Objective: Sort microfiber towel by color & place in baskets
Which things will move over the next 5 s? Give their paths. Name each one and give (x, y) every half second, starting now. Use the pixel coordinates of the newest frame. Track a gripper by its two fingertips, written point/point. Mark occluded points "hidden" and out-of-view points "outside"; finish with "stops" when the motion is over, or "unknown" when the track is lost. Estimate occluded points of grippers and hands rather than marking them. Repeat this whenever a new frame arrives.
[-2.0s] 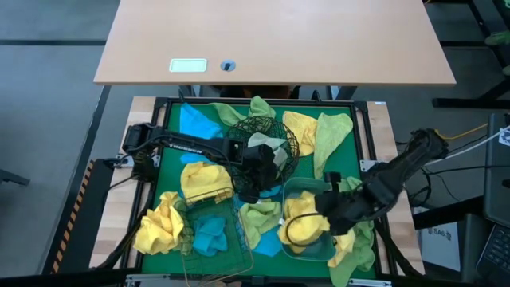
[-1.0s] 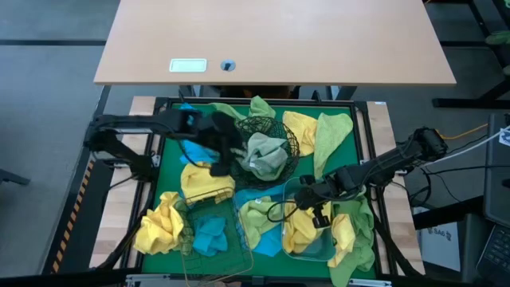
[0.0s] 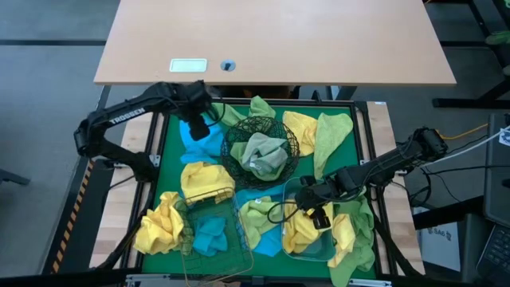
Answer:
blue towel: (199, 130) (199, 130) (199, 130) (200, 130) (203, 131) (209, 129) (222, 122) (234, 128) (230, 165) (223, 202) (204, 233)
robot's left gripper: (199, 117)/(202, 122) (204, 131)/(207, 138) (207, 137)/(211, 143) (207, 141)/(211, 147) (211, 147)/(211, 147) (220, 139)/(220, 139) (223, 120)/(223, 120) (230, 115)/(230, 115) (231, 144)/(231, 144) (210, 197)/(210, 197) (199, 224)/(199, 224)
robot's right gripper: (304, 215)/(301, 204) (304, 217)/(301, 205) (306, 216)/(302, 204) (308, 211)/(304, 198) (317, 192)/(311, 177) (317, 158)/(315, 144) (310, 145)/(309, 132) (311, 138)/(312, 128) (316, 131)/(319, 122) (321, 130)/(325, 122) (321, 131)/(325, 123)

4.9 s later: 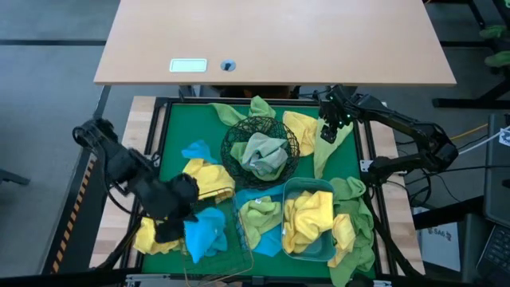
blue towel: (202, 232) (209, 238) (211, 237) (212, 237) stops
light green towel: (330, 140) (330, 140) (330, 140) (330, 140) (330, 140) (330, 139) (330, 134) (324, 120) (305, 132) (285, 144) (269, 155)
robot's left gripper: (197, 220)/(197, 220) (207, 234)/(207, 234) (213, 235)/(214, 238) (219, 235)/(221, 242) (217, 236)/(220, 244) (216, 237)/(218, 244) (213, 232)/(215, 240) (217, 223)/(219, 230) (213, 212)/(216, 219) (214, 205)/(217, 213) (206, 182)/(209, 189)
robot's right gripper: (321, 131)/(325, 123) (322, 130)/(327, 122) (328, 127)/(333, 118) (326, 130)/(331, 122) (326, 135)/(330, 127) (328, 132)/(328, 132) (332, 124)/(332, 124) (329, 96)/(329, 96) (303, 96)/(303, 96) (278, 127)/(278, 127) (271, 149)/(271, 149)

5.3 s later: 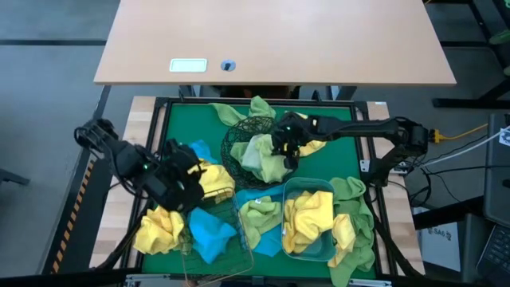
blue towel: (198, 154) (198, 154) (198, 154) (198, 154) (198, 154) (199, 154) (201, 155) (207, 144) (216, 134) (223, 147) (222, 181)
robot's left gripper: (202, 163)/(206, 170) (200, 134)/(205, 140) (192, 141)/(196, 147) (189, 148)/(192, 154) (188, 154)/(190, 159) (189, 151)/(191, 156) (192, 156)/(192, 156) (202, 141)/(202, 141) (210, 118)/(210, 118) (212, 122)/(212, 122) (209, 160)/(209, 160)
robot's right gripper: (272, 154)/(272, 154) (273, 156)/(273, 154) (273, 157)/(273, 151) (274, 158)/(273, 147) (274, 158)/(273, 147) (274, 158)/(273, 147) (273, 157)/(272, 146) stops

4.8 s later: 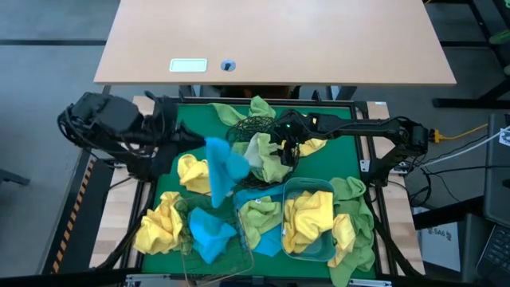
blue towel: (224, 168) (221, 201) (221, 227) (225, 230) (224, 230) (223, 232) (223, 233) (224, 235) stops
robot's left gripper: (210, 144)/(210, 144) (201, 182)/(201, 182) (211, 211)/(211, 211) (213, 219)/(213, 219) (220, 237)/(220, 237) (225, 240)/(225, 240) (224, 238)/(226, 242) (231, 248)/(234, 253) (229, 253)/(231, 258) (230, 255)/(232, 260) (229, 248)/(231, 254)
robot's right gripper: (270, 154)/(270, 143) (270, 154)/(270, 143) (270, 154)/(270, 143) (267, 149)/(267, 138) (271, 146)/(270, 135) (291, 143)/(289, 131) (312, 116)/(313, 105) (311, 118)/(314, 108) (313, 130)/(318, 121) (311, 138)/(316, 131) (310, 139)/(315, 132)

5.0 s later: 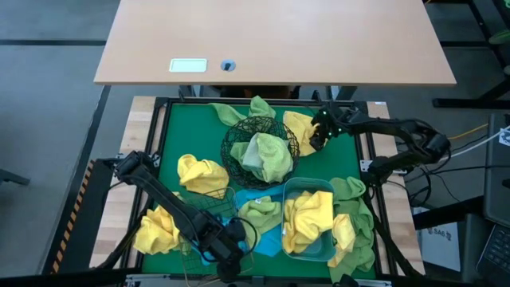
yellow towel: (304, 132) (303, 131) (305, 129) (309, 116) (312, 117) (313, 148) (312, 185) (310, 208) (305, 209) stops
robot's left gripper: (229, 248)/(231, 254) (237, 227)/(239, 234) (234, 201)/(235, 208) (229, 170)/(230, 177) (226, 160)/(227, 166) (228, 156)/(229, 161) (229, 156)/(230, 162) (231, 159)/(232, 165) stops
robot's right gripper: (310, 139)/(315, 132) (311, 137)/(311, 136) (313, 133)/(313, 133) (316, 108)/(316, 108) (327, 102)/(327, 102) (326, 151)/(326, 151) (327, 204)/(327, 204) (322, 210)/(322, 209) (308, 212)/(308, 211) (308, 201)/(308, 200) (309, 205)/(308, 199)

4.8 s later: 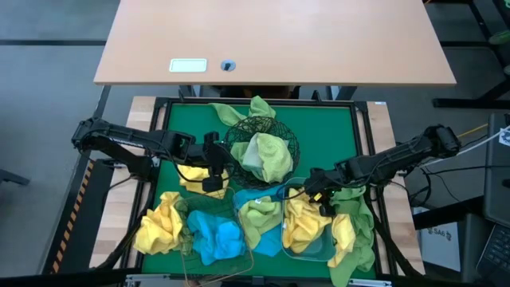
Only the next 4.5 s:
light green towel with tag: (259, 220) (259, 220) (259, 220) (259, 220) (259, 220) (259, 220) (260, 220) (265, 214) (277, 197) (282, 173)
robot's left gripper: (230, 161)/(231, 167) (224, 161)/(225, 166) (221, 164)/(223, 169) (254, 191)/(254, 196) (261, 211)/(260, 217) (259, 215)/(259, 221) (262, 216)/(262, 218) (278, 212)/(278, 212) (293, 191)/(293, 191) (290, 133)/(290, 133)
robot's right gripper: (309, 202)/(308, 201) (310, 209)/(308, 197) (312, 214)/(309, 201) (314, 213)/(311, 200) (315, 212)/(311, 199) (314, 212)/(309, 198) (316, 211)/(312, 197) (318, 205)/(314, 191) stops

